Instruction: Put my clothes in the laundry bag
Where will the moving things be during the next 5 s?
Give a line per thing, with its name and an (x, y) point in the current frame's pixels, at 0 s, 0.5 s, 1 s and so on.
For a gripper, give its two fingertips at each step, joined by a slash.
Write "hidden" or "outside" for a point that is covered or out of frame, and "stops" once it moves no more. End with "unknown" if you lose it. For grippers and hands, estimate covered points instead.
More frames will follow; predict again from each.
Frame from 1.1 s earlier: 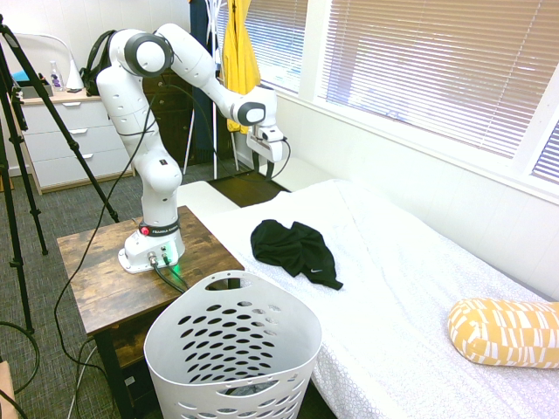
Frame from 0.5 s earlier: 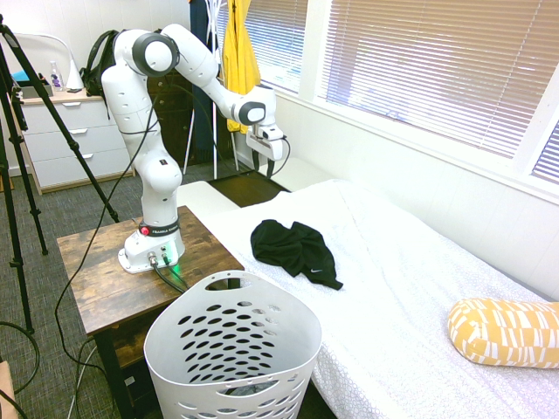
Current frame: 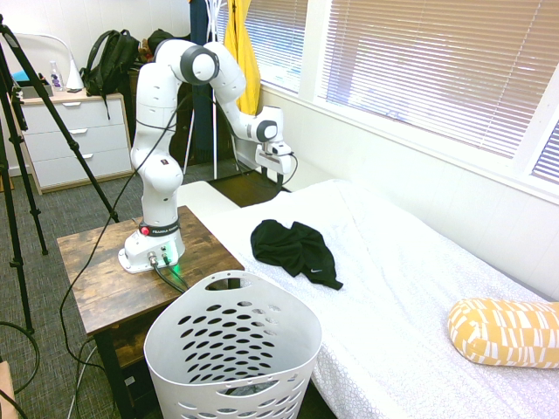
black garment: (295, 251) (295, 251) (295, 251) (295, 252) (294, 252) (294, 252) (295, 252) (296, 247) (298, 237) (298, 226) (287, 209)
gripper: (278, 191)/(268, 185) (276, 206)/(265, 201) (279, 216)/(267, 213) (278, 224)/(266, 222) (279, 230)/(266, 229) (279, 232)/(270, 231) (277, 234)/(272, 233) (278, 226)/(278, 226) (284, 196)/(284, 196) (300, 152)/(300, 152) (317, 118)/(316, 118)

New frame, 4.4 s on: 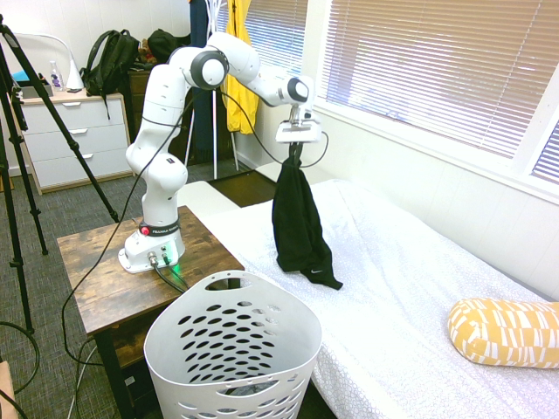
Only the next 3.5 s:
black garment: (300, 230) (289, 213) (279, 196) (257, 206) (238, 235) (228, 300) (226, 333) (235, 377)
gripper: (296, 163)/(295, 163) (315, 125)/(315, 125) (305, 94)/(305, 94) (271, 116)/(271, 117) (237, 132)/(237, 132) (234, 209)/(233, 209) (238, 252)/(236, 252) (254, 244)/(245, 243)

